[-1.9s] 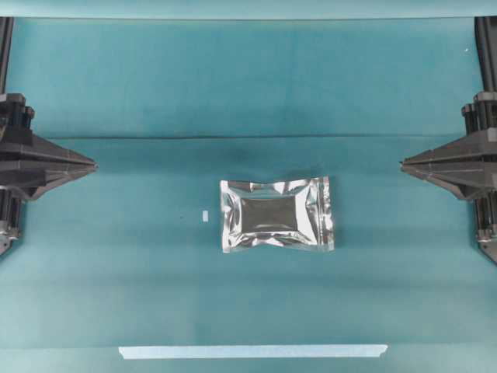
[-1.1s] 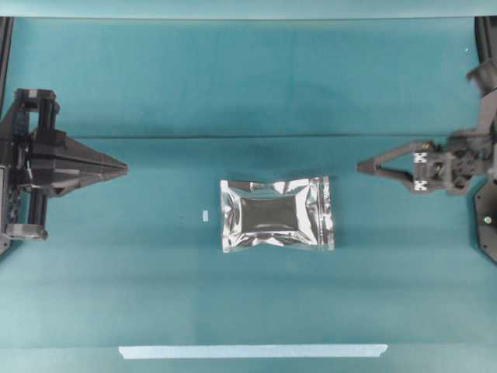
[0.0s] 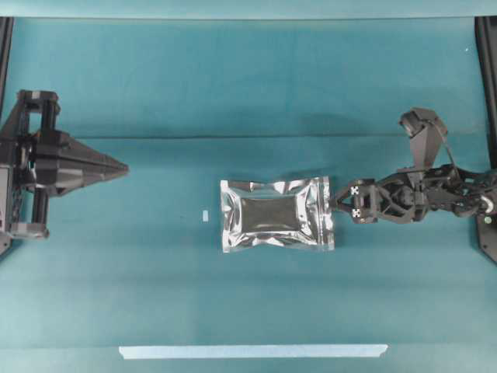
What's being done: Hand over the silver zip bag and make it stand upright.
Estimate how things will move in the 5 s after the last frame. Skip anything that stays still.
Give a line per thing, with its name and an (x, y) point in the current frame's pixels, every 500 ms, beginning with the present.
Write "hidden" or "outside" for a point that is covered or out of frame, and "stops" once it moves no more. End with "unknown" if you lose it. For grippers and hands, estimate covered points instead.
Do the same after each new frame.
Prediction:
silver zip bag: (277, 214) (277, 214) (277, 214) (277, 214) (277, 214) (283, 219) (286, 217) (278, 203) (272, 199) (267, 198) (262, 199)
robot's left gripper: (110, 168) (110, 167) (107, 166) (107, 166) (107, 167) (108, 169) (107, 175) (107, 171) (107, 167) (119, 170) (128, 175)
robot's right gripper: (352, 200) (336, 207) (325, 210) (326, 210) (326, 208) (307, 196) (309, 194) (291, 190) (280, 182) (277, 185) (271, 181)

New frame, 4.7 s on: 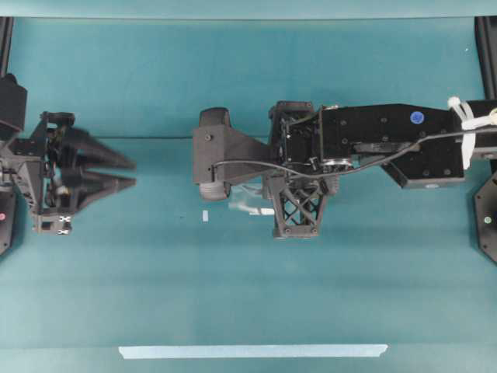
silver zip bag: (265, 198) (260, 199) (256, 200) (252, 201) (253, 199) stops
robot's left gripper: (121, 170) (136, 180) (148, 184) (150, 184) (172, 189) (199, 200) (213, 192) (238, 198) (251, 194) stops
robot's right gripper: (276, 182) (268, 181) (260, 183) stops

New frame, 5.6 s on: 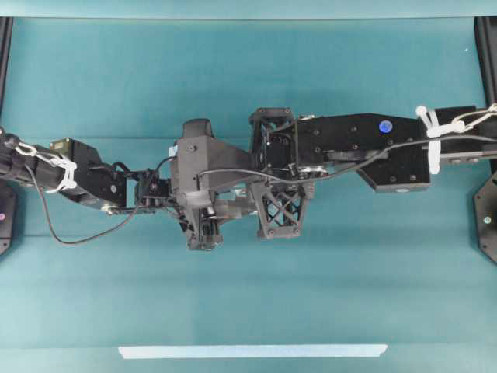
robot's right gripper: (260, 184) (266, 187) (273, 161) (293, 154) (296, 158) (305, 168) (307, 168) stops

